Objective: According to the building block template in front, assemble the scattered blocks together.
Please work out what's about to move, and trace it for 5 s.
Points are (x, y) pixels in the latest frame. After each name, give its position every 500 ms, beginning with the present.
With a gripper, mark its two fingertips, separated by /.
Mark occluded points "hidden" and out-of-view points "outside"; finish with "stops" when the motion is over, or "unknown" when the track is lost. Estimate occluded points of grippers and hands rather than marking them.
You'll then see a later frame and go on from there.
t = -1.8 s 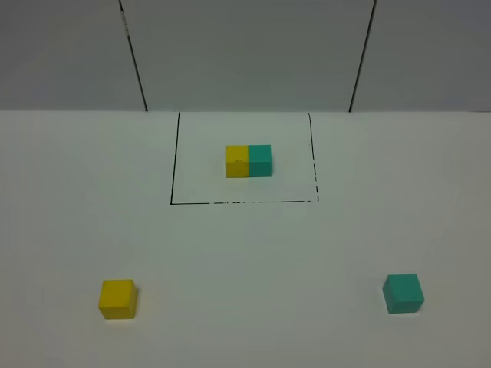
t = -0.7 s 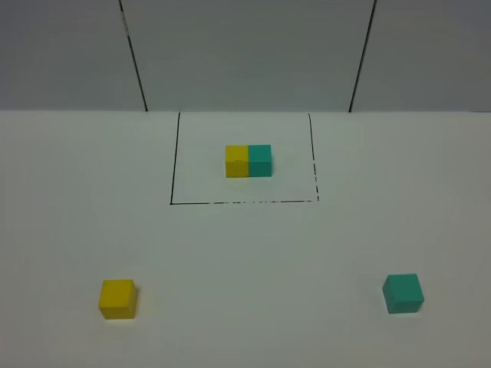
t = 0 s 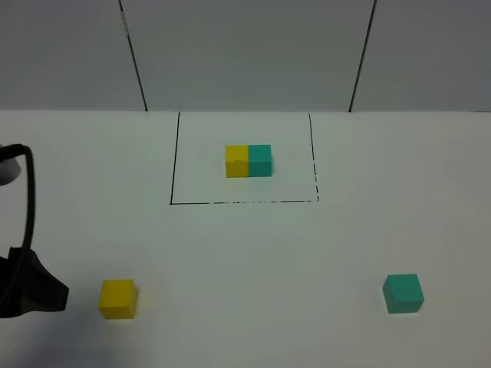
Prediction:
yellow cube: (118, 299) (118, 299) (118, 299) (118, 299) (118, 299) (118, 299) (119, 299) (121, 300) (123, 301) (89, 256) (141, 226)
left gripper: (58, 302)/(67, 298) (3, 313)/(63, 307) (30, 313)/(93, 308) (58, 313)/(123, 309) (72, 313)/(137, 309) (78, 311)/(142, 309) (85, 310)/(146, 309) (95, 310)/(151, 310) (104, 311)/(155, 311) (73, 254)/(108, 269) (134, 219)/(148, 241)

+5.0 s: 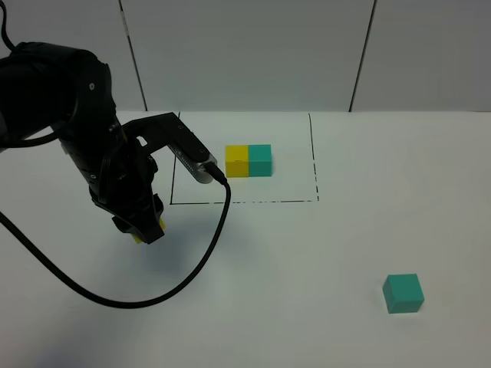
yellow cube: (148, 225) (183, 227) (212, 234) (241, 242) (256, 245) stops
left gripper: (142, 217)/(154, 239) (181, 220)/(187, 247) (210, 226)/(214, 256) (240, 233)/(240, 265) (255, 237)/(253, 270) (260, 236)/(258, 267) (268, 232)/(267, 259) (277, 228)/(277, 252) (191, 195)/(195, 214) (68, 150)/(78, 163) (4, 127)/(17, 137)

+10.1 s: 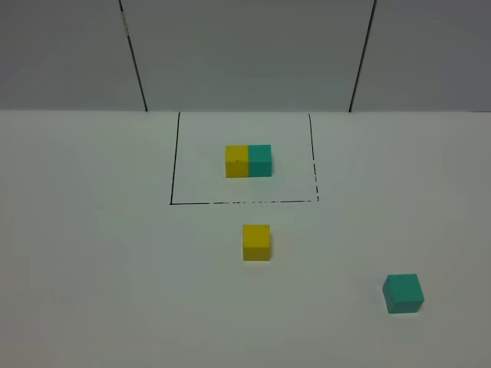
teal cube: (403, 294) (403, 294) (403, 294) (403, 294) (403, 294) (403, 294) (403, 294) (403, 294) (403, 294) (405, 294) (398, 266)
right gripper: outside outside outside (448, 280)/(480, 292) (393, 287)/(462, 281) (375, 291)/(452, 282) (371, 300)/(446, 290) (369, 306)/(442, 296) (370, 308)/(437, 300) (387, 311)/(426, 306) (388, 295)/(409, 270)

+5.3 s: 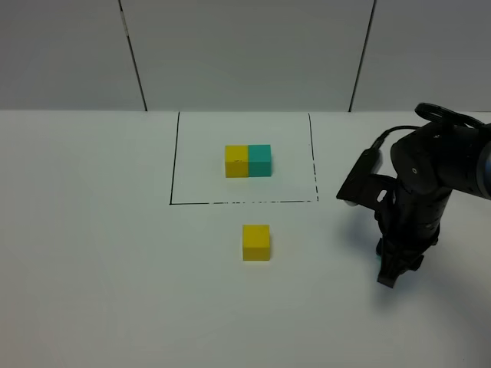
teal cube: (394, 249) (357, 248) (320, 246) (298, 244) (296, 243) (295, 243) (293, 242) (288, 242) (284, 242) (284, 242) (279, 242)
right gripper: (385, 284)/(400, 246) (356, 280)/(363, 243) (326, 276)/(325, 241) (308, 274)/(303, 239) (306, 275)/(302, 239) (305, 276)/(301, 239) (303, 275)/(298, 239) (299, 275)/(294, 239) (295, 276)/(290, 239) (295, 276)/(290, 239) (291, 276)/(286, 239)

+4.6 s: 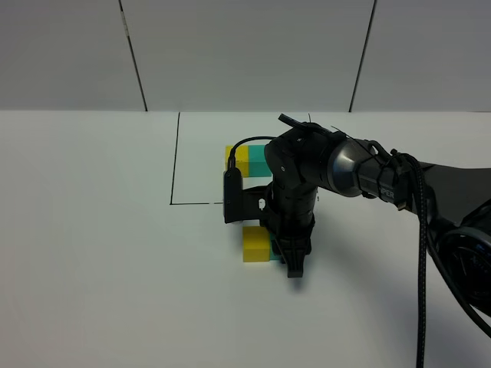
right gripper: (295, 276)/(289, 239) (290, 276)/(285, 239) (281, 275)/(281, 230) (274, 241)/(284, 206) outside outside outside outside outside outside outside

